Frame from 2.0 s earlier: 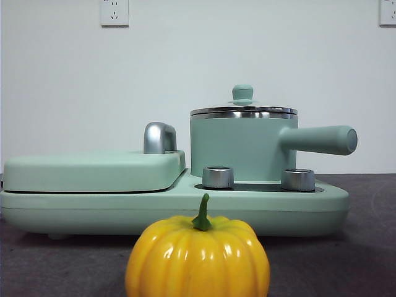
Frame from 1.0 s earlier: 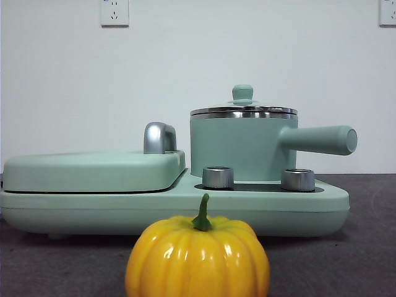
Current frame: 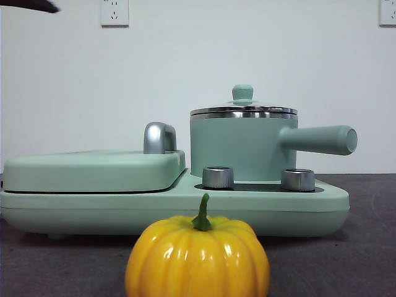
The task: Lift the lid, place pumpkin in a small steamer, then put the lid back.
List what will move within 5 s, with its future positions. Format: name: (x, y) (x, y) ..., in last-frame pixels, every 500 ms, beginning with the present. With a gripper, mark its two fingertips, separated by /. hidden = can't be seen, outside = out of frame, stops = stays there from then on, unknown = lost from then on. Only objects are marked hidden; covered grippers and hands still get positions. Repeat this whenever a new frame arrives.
glass lid with green knob: (244, 105) (244, 105) (244, 105) (244, 105) (244, 105) (242, 102) (192, 31) (144, 33) (112, 44) (93, 48) (83, 50)
left gripper: (59, 11)/(93, 0) (142, 24)/(182, 0) (196, 53)/(241, 24) (220, 96)/(266, 87) (233, 100)/(257, 97) (230, 94)/(254, 91) (183, 14)/(208, 12) (137, 15)/(161, 14) (106, 27)/(130, 29) (87, 32)/(112, 34) (76, 34)/(102, 37)
right gripper: outside outside outside outside outside outside outside (299, 16)/(337, 55) (211, 92)/(284, 148) (163, 188)/(255, 201) (140, 277)/(244, 253)

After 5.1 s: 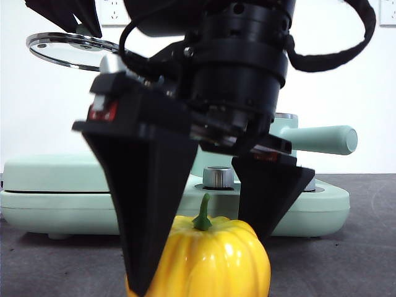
yellow pumpkin: (197, 263) (206, 262) (215, 222) (215, 91) (229, 81) (245, 116) (241, 134) hidden hidden hidden hidden
right gripper: (138, 294)/(244, 263) (158, 296)/(251, 271) (169, 263)/(250, 223) (183, 109)/(248, 106) (202, 91)/(256, 93) (221, 124)/(267, 122) (219, 145)/(263, 141) (217, 150)/(261, 147) (212, 146)/(265, 145) (206, 114)/(254, 117) (208, 74)/(254, 81)

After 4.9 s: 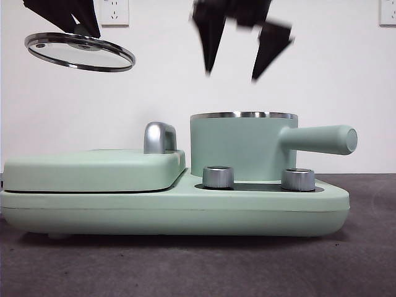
glass lid with green knob: (80, 50) (81, 51) (105, 47) (168, 58) (231, 63) (247, 89) (244, 100) (243, 103) (244, 104) stops
left gripper: (74, 34)/(100, 37) (75, 34)/(101, 38) (98, 30)/(124, 33) (157, 41)/(184, 41) (218, 52)/(243, 47) (236, 79)/(260, 76) (232, 92)/(257, 89) (232, 97)/(256, 95) (233, 98)/(257, 97) (234, 99)/(258, 98) (218, 82)/(263, 70)

